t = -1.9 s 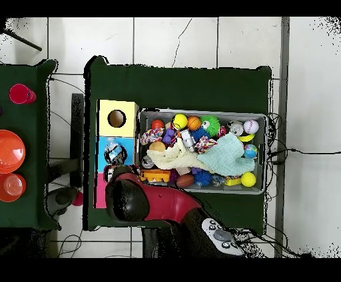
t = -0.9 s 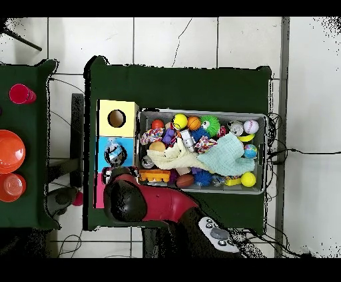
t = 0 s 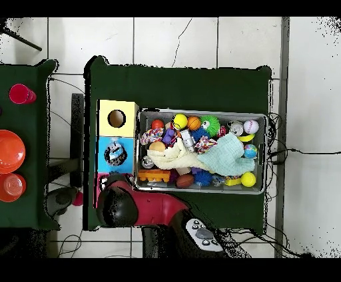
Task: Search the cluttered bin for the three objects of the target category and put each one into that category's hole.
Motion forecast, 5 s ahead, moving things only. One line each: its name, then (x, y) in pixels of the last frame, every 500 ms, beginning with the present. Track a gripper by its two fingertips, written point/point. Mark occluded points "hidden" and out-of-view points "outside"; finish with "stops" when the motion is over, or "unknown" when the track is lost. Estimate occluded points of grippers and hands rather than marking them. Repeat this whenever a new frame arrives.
gripper: (116, 172)/(116, 172) (120, 170)/(120, 170) (122, 169)/(122, 169) (120, 175)/(120, 175) (119, 178)/(119, 178) (120, 171)/(120, 171) (122, 165)/(122, 165) (124, 157)/(124, 157) (124, 154)/(124, 154) (119, 154)/(119, 154) (117, 154)/(117, 154)

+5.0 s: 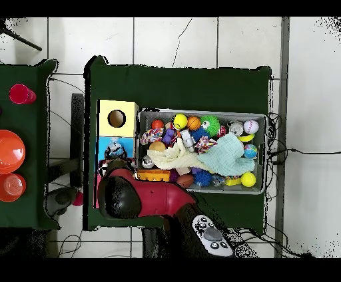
gripper: (117, 154)/(117, 154) (115, 157)/(115, 157) (113, 159)/(113, 159) (114, 160)/(114, 160) (118, 159)/(118, 159) (120, 157)/(120, 157) (123, 159)/(123, 159) (123, 161)/(123, 161) (123, 162)/(123, 162) (122, 170)/(122, 170) (124, 166)/(124, 166)

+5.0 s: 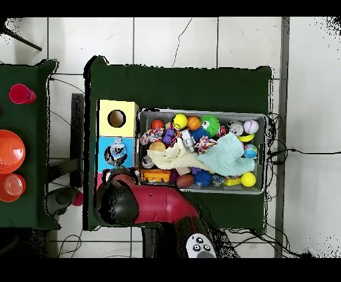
gripper: (124, 168)/(124, 168) (126, 158)/(126, 158) (127, 148)/(127, 148) (127, 148)/(127, 148) (123, 153)/(123, 153) (123, 156)/(123, 156) (123, 153)/(123, 153) (124, 147)/(124, 147) (123, 148)/(123, 148) (124, 152)/(124, 152) (130, 151)/(130, 151)

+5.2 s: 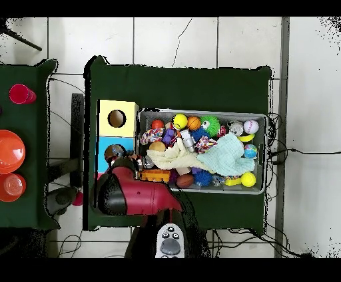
gripper: (133, 151)/(133, 151) (141, 151)/(141, 151) (156, 144)/(156, 144) (196, 137)/(196, 137) (202, 147)/(204, 147) (192, 155)/(203, 155) (191, 162)/(203, 161) (188, 166)/(198, 166) (183, 176)/(193, 176) (175, 184)/(185, 184) (172, 180)/(182, 180)

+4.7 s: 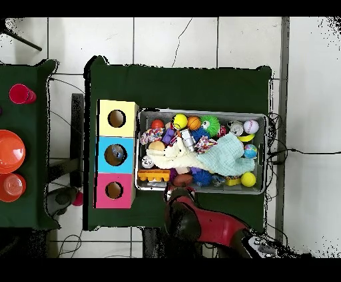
gripper: (173, 183)/(183, 183) (171, 178)/(182, 177) (168, 173)/(179, 173) (165, 176)/(175, 174) (169, 172)/(179, 170) (177, 165)/(187, 163) (182, 159)/(192, 156) (190, 161)/(200, 159) (193, 158)/(203, 156) (185, 161)/(195, 160) (187, 162)/(187, 162)

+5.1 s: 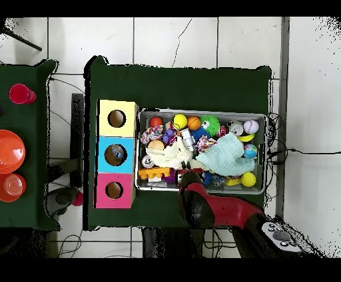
cream cloth: (175, 156) (176, 158) (181, 159) (194, 159) (207, 155) (206, 152) (198, 151) (189, 153) (181, 155) (173, 159) (163, 162)
multicoloured patterned fabric toy: (206, 143) (205, 144) (206, 144) (210, 142) (215, 139) stops
gripper: (187, 162)/(187, 162) (186, 162)/(186, 162) (196, 168)/(196, 168) (215, 165)/(215, 165) (224, 157)/(224, 157) (219, 150)/(219, 150) (208, 151)/(208, 151) (192, 159)/(192, 159) (180, 165)/(180, 165) (168, 169)/(168, 169) (157, 173)/(157, 173)

